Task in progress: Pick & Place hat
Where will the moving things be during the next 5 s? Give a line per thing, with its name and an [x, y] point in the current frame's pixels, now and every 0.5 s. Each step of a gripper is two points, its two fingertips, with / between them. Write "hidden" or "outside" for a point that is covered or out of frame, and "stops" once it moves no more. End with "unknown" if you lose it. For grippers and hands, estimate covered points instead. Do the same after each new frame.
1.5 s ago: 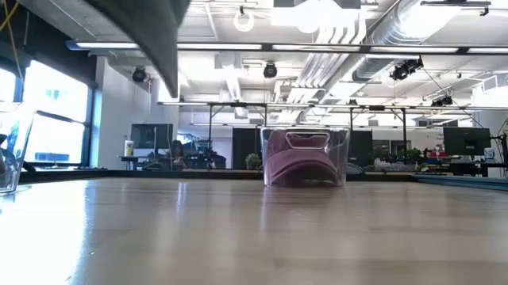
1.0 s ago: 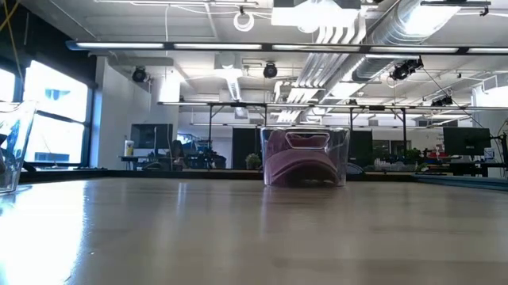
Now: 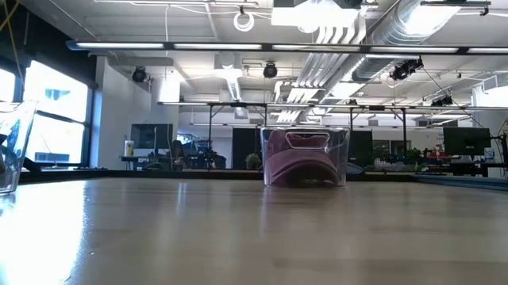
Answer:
clear plastic bin: [9, 146] [9, 146] [9, 146] [9, 146] [9, 146] [9, 146] [9, 146] [9, 146] [21, 148] stops
olive green cap: [2, 162] [2, 162] [2, 162] [2, 162] [2, 162] [2, 161] [2, 161] [4, 158] [14, 162] stops

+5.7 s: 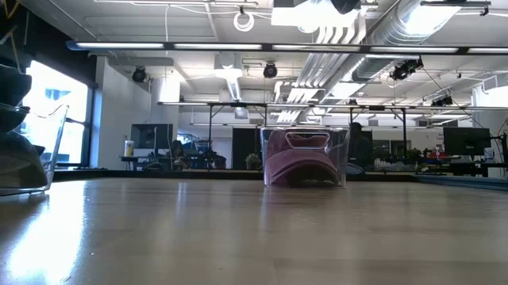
dark gray cap: [9, 87] [23, 94] [23, 92] [24, 94] [25, 93] [26, 91] [26, 95] [24, 115] [25, 113] [21, 118] [15, 119]
clear plastic bin: [24, 148] [37, 149] [40, 150] [43, 149] [45, 149] [46, 148] [46, 148] [44, 148] [44, 148] [38, 149] [32, 150]
olive green cap: [17, 162] [33, 160] [37, 160] [40, 159] [42, 159] [43, 159] [44, 160] [41, 163] [41, 163] [35, 163] [28, 163]
robot's left gripper: outside outside outside outside outside outside [67, 83]/[67, 83] [57, 133]/[57, 133] [37, 43]/[37, 43] outside outside

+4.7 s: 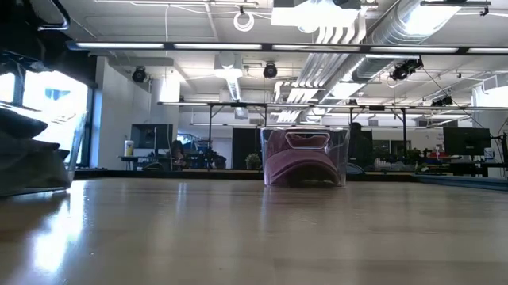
robot's left gripper: outside [28, 35]/[28, 35] outside outside outside outside outside [150, 7]/[150, 7] [123, 10]/[123, 10] [110, 9]/[110, 9] [112, 8]/[112, 8]
robot's right gripper: outside outside outside outside outside outside [382, 46]/[382, 46] [375, 85]/[375, 85] [379, 110]/[379, 110] [379, 113]/[379, 113] [384, 78]/[384, 78]

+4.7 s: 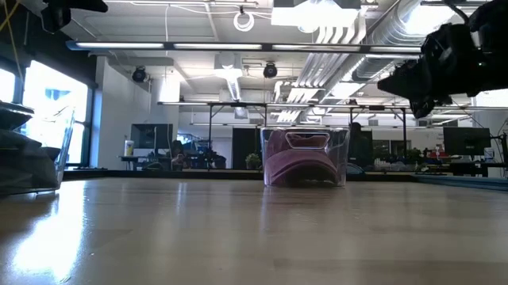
robot's left gripper: [110, 9]/[110, 9] [112, 9]/[112, 9] [111, 10]/[111, 10] [120, 14]/[120, 14] [126, 23]/[126, 23] [114, 39]/[114, 39] [111, 61]/[111, 61] [112, 76]/[112, 76] [115, 75]/[115, 75] [126, 71]/[126, 71] [126, 73]/[126, 73]
robot's right gripper: [377, 88]/[377, 89] [387, 67]/[386, 67] [403, 79]/[402, 80] [408, 70]/[407, 71] stops

